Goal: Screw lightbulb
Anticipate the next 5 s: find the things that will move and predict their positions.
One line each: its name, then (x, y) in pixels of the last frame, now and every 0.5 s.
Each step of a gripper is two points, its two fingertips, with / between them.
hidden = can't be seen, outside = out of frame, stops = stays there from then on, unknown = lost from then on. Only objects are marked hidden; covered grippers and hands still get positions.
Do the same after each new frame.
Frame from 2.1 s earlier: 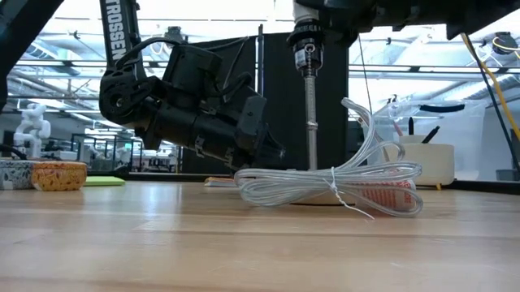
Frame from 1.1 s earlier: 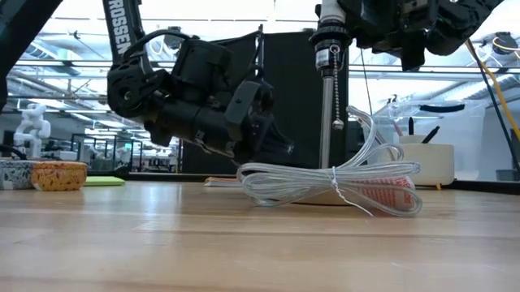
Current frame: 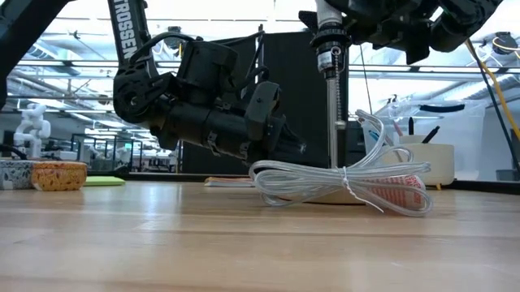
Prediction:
table lamp with wooden base: (332, 134) (332, 134) (332, 134) (332, 134) (332, 134) (332, 134) (332, 133) (336, 133) (344, 133) (351, 132) (351, 132)
white light bulb: (329, 5) (329, 5) (329, 5) (329, 5) (329, 5) (328, 5) (327, 4) (330, 3) (338, 3) (343, 3) (339, 4)
bundled clear power cord: (345, 181) (345, 181) (345, 181) (345, 181) (345, 181) (345, 181) (345, 181) (349, 181) (357, 181) (364, 181) (364, 180)
robot's left gripper: (317, 195)/(317, 195) (317, 195)/(317, 195) (317, 195)/(317, 195) (317, 194)/(317, 194) (316, 193)/(316, 193) (316, 193)/(316, 193) (317, 194)/(317, 194) (317, 195)/(317, 195) (314, 204)/(314, 204) (320, 191)/(320, 191) (334, 156)/(334, 156)
robot's right gripper: outside/(299, 13) outside/(323, 12) (372, 0)/(357, 22) (369, 3)/(362, 29) outside/(333, 23) outside/(313, 14) outside/(312, 10) (317, 7)/(308, 16) outside/(323, 7) outside outside/(318, 3)

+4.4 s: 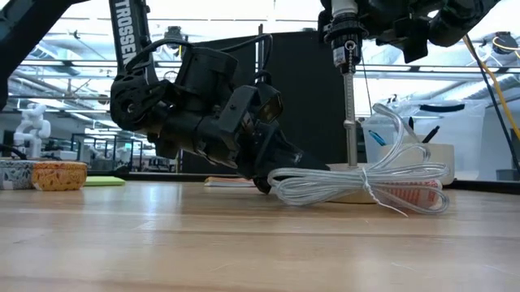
table lamp with wooden base: (351, 132) (351, 132) (351, 132) (351, 131) (352, 131) (351, 131) (347, 131) (342, 131) (340, 131) (335, 134) (334, 135)
white light bulb: (344, 2) (340, 3) (336, 4) (332, 6) (330, 6) stops
bundled clear power cord: (364, 181) (364, 181) (365, 180) (371, 180) (395, 179) (420, 178) (426, 178) (429, 178) stops
robot's left gripper: (317, 198)/(317, 198) (333, 160)/(333, 160) (336, 123)/(336, 123) (346, 124)/(348, 122) (356, 135)/(367, 132) (349, 150)/(357, 147) (343, 131)/(349, 129) (348, 130)/(361, 124) (344, 149)/(350, 147) (337, 174)/(339, 174) (334, 188)/(335, 188)
robot's right gripper: outside outside/(318, 3) outside/(315, 9) outside/(313, 8) outside/(311, 8) outside/(311, 7) outside/(311, 6) outside/(311, 4) outside/(310, 2) outside/(307, 9) (330, 7)/(316, 16)

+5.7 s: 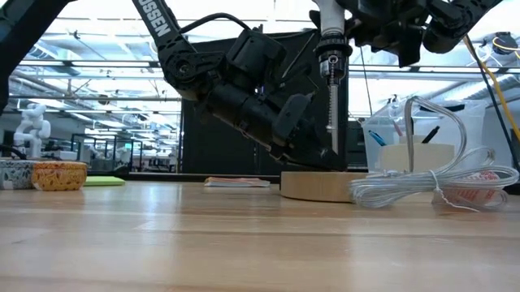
bundled clear power cord: (435, 178) (435, 178) (435, 178) (435, 178) (435, 178) (435, 178) (435, 178) (435, 178) (435, 178) (440, 179) (449, 179)
robot's right gripper: outside/(310, 11) outside/(312, 15) outside/(342, 15) (392, 9)/(382, 25) (399, 11)/(385, 29) outside/(364, 14) (331, 11)/(336, 26) (318, 15)/(325, 24) (317, 10)/(320, 20) (316, 10)/(311, 19) (338, 1)/(324, 10)

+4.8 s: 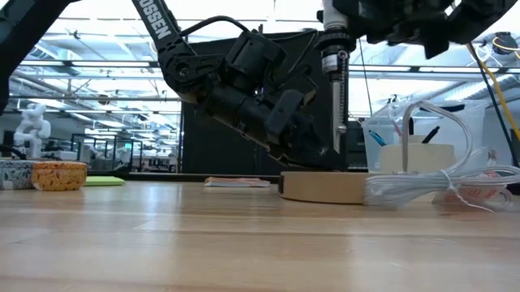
table lamp with wooden base: (336, 135) (341, 135) (347, 135) (348, 134) stops
white light bulb: (335, 6) (339, 6) stops
bundled clear power cord: (447, 179) (452, 180) (456, 180) stops
robot's left gripper: (337, 186)/(338, 186) (342, 199)/(343, 198) (350, 200)/(351, 199) (350, 199)/(352, 198) (351, 198)/(352, 197) (351, 198)/(352, 197) (351, 197)/(352, 197) stops
robot's right gripper: (332, 3)/(319, 12) outside/(327, 5) outside/(310, 9) outside/(317, 0) outside outside/(317, 4) outside outside outside/(325, 18) (374, 4)/(357, 25) (378, 19)/(365, 40)

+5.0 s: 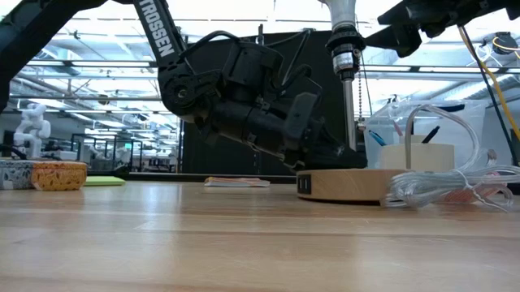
white light bulb: (341, 5) (336, 6) (334, 6) (333, 6) (333, 6) (330, 6) (332, 6) (336, 5) (338, 5) stops
bundled clear power cord: (457, 179) (448, 178) (441, 178) (438, 178) (438, 178) (438, 178) (447, 179) (458, 180) (466, 181) stops
robot's right gripper: (378, 19)/(365, 40) (358, 15)/(357, 34) (328, 17)/(343, 34) (329, 24)/(336, 31) (329, 20)/(335, 27) (331, 22)/(330, 28) (335, 20)/(328, 26) (336, 24)/(333, 28) (369, 3)/(350, 26) outside/(327, 25) (312, 3)/(308, 21)

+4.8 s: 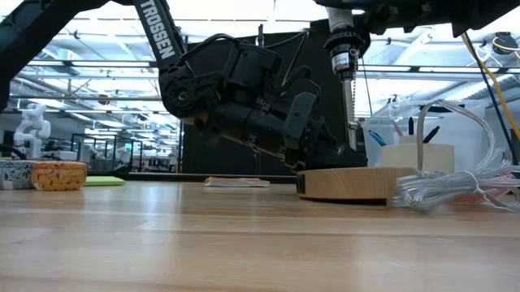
white light bulb: (340, 5) (340, 5) (348, 4) (356, 2) (348, 2) (344, 2) (345, 2) (346, 2) stops
bundled clear power cord: (466, 181) (466, 181) (469, 181) (472, 182) (474, 182) stops
robot's right gripper: (316, 0)/(311, 24) (313, 5)/(310, 17) outside/(318, 5) outside outside outside outside outside outside outside outside

